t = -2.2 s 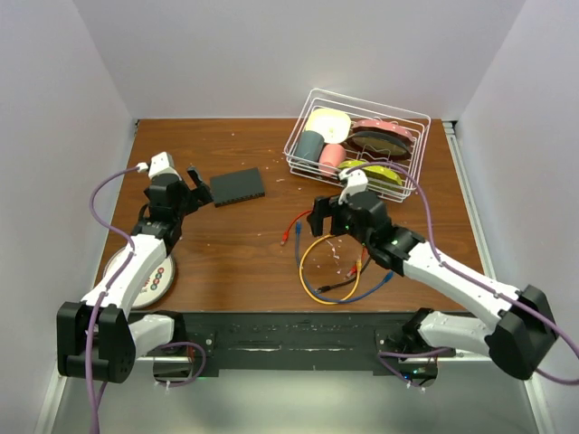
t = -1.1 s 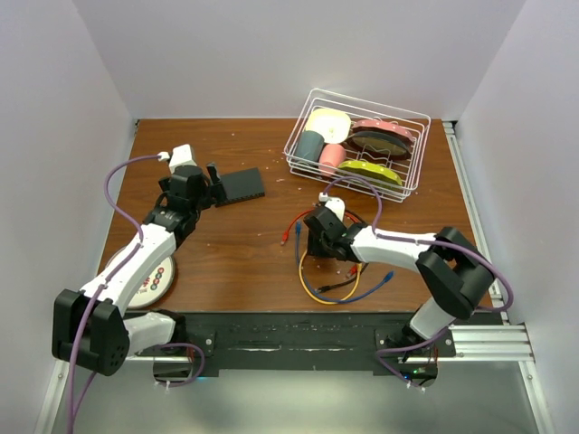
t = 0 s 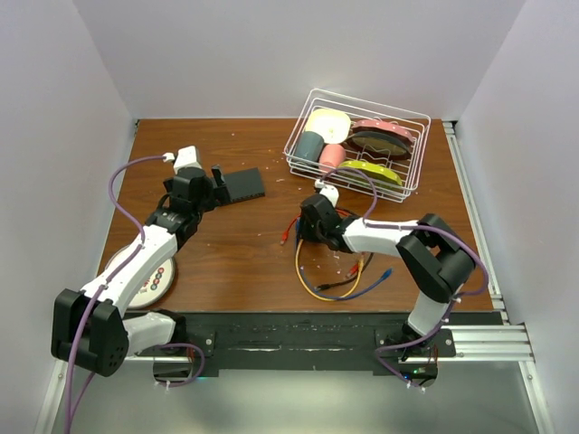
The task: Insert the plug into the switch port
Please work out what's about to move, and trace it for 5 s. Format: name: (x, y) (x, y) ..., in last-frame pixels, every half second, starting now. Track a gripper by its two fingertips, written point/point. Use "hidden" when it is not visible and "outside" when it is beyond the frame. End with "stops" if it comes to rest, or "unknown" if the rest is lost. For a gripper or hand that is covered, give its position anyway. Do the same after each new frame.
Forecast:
yellow ethernet cable: (324, 269) (334, 260) (332, 236) (329, 220) (326, 204) (319, 233) (313, 233) (316, 228) (319, 222) stops
red ethernet cable: (332, 229) (331, 227) (329, 223) (328, 222) (326, 220) (322, 220) (315, 220) stops
blue ethernet cable: (333, 276) (342, 267) (349, 252) (354, 244) (360, 236) stops
black ethernet cable: (355, 250) (358, 239) (360, 232) stops
robot's left gripper: (193, 197)/(223, 189) (192, 197)/(223, 190) (195, 196)/(225, 189) (195, 198)/(225, 192) (197, 201)/(228, 195) (222, 193)/(249, 190) (254, 183)/(270, 188) (252, 184)/(271, 185) (261, 181)/(284, 179) (272, 179)/(290, 177) (286, 180)/(298, 180)
robot's right gripper: (299, 231)/(310, 233) (308, 228)/(308, 228) (309, 193)/(309, 193) (327, 150)/(327, 150) (314, 161)/(314, 161) (294, 219)/(294, 219) (284, 220)/(284, 219) (290, 212)/(290, 212) (299, 203)/(299, 203) stops

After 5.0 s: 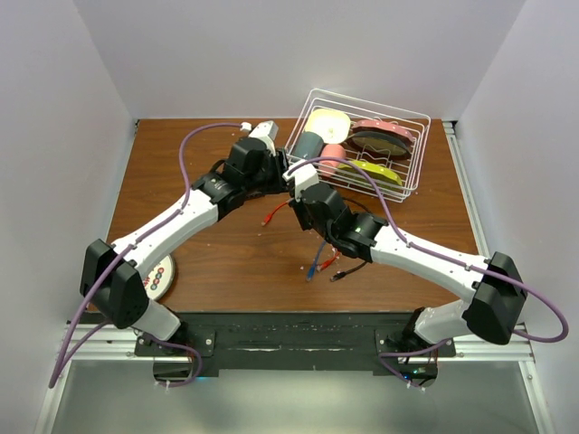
yellow ethernet cable: (317, 222) (300, 220) (292, 219) (294, 222) (301, 230) (302, 232) (300, 229) (303, 198) (310, 145) (323, 128) (330, 122)
blue ethernet cable: (358, 236) (347, 236) (336, 237) (331, 242) (340, 263) (341, 270) (339, 270) (331, 258) (319, 231) (331, 226) (352, 228)
robot's left gripper: (287, 181)/(297, 180) (279, 177)/(281, 177) (262, 163)/(264, 163) (274, 165)/(275, 166) (278, 167)/(279, 168) (277, 166)/(278, 167) (273, 162)/(275, 163) (256, 153)/(281, 170) (267, 180)/(291, 191) (301, 202)/(319, 218) (318, 220)/(334, 237)
robot's right gripper: (298, 205)/(298, 204) (289, 209)/(302, 200) (288, 185)/(308, 170) (272, 201)/(279, 178) (272, 188)/(275, 172) (273, 180)/(272, 174) (270, 175)/(270, 175) (286, 124)/(287, 123) (317, 69)/(317, 69) (338, 53)/(338, 52) (340, 37)/(340, 36)

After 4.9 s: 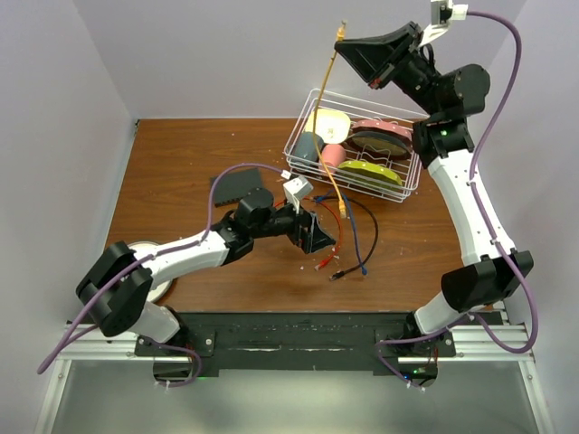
black network switch: (237, 186) (237, 186) (237, 186) (237, 186) (238, 187) (236, 197) (236, 197) stops
yellow ethernet cable: (326, 121) (341, 126) (322, 193) (292, 250) (287, 255) (273, 268) (268, 267) (264, 266) stops
blue ethernet cable: (346, 222) (368, 243) stops
robot's left gripper: (318, 222)/(334, 239) (289, 202)/(312, 214) (234, 174)/(260, 173) (222, 173)/(247, 167) (220, 173)/(245, 169) (217, 188)/(242, 183) (213, 187)/(239, 181) (209, 184)/(234, 177) (218, 189)/(242, 182) stops
robot's right gripper: (338, 43)/(338, 42) (342, 36)/(342, 36) (294, 119)/(295, 119) (281, 189)/(282, 189) (275, 199)/(275, 198) (259, 217)/(259, 217) (248, 233)/(248, 232) (257, 227)/(257, 226) (264, 224)/(264, 223) (261, 225)/(261, 225) (258, 224)/(258, 224)

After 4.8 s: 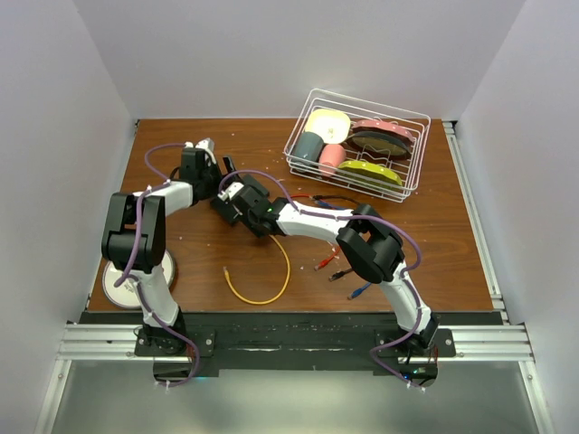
yellow ethernet cable: (262, 268) (258, 266) (255, 266) (251, 264) (251, 264) (250, 264) (248, 264) (248, 264) (248, 264) (249, 264) (252, 262)

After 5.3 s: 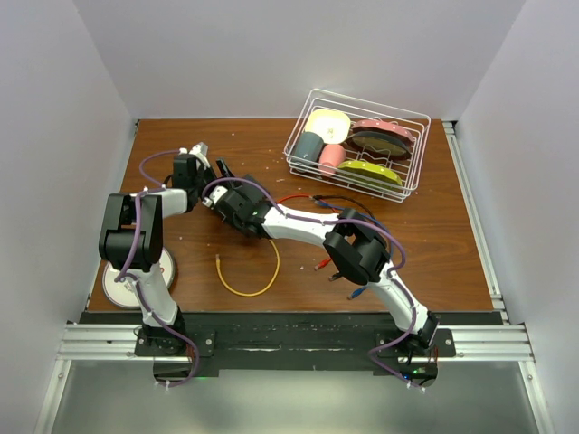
robot's right gripper: (252, 222)/(253, 221) (252, 220)/(252, 219) (251, 218)/(252, 218) (250, 219)/(251, 218) (250, 218)/(251, 217) (252, 219)/(252, 219) (253, 219)/(253, 218) (253, 219)/(254, 219) (252, 217)/(253, 217) (252, 217)/(253, 217) (241, 224)/(245, 219)

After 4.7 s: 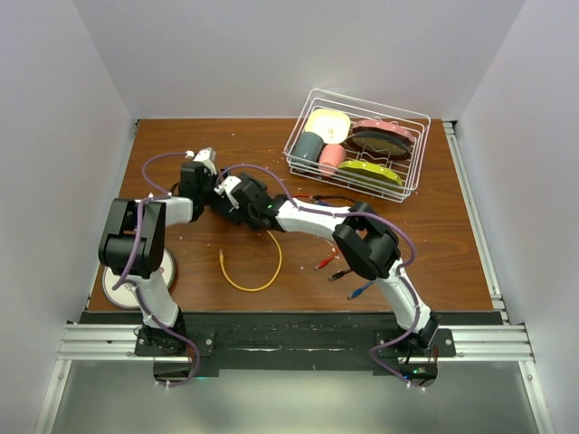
black network switch: (238, 198) (239, 208) (236, 212) stops
yellow ethernet cable: (256, 258) (244, 269) (243, 276) stops
red ethernet cable: (314, 217) (314, 217) (314, 217) (314, 217) (314, 217) (314, 217) (314, 217) (314, 217) (314, 217) (307, 219) (294, 217)
robot's left gripper: (223, 197)/(241, 194) (221, 201)/(245, 195) (211, 203)/(235, 193) (211, 195)/(236, 188) (243, 198)/(267, 198) (281, 211)/(303, 220) (308, 238)/(325, 251) (315, 257)/(327, 269) (316, 259)/(323, 265) (314, 263)/(316, 265) (299, 248)/(301, 250)
robot's right gripper: (251, 218)/(251, 218) (237, 231)/(244, 224) (229, 240)/(241, 225) (231, 214)/(255, 196) (295, 199)/(322, 192) (309, 205)/(336, 201) (333, 200)/(360, 202) (343, 197)/(369, 202) (345, 194)/(370, 199) (341, 195)/(366, 196) (326, 201)/(345, 195)

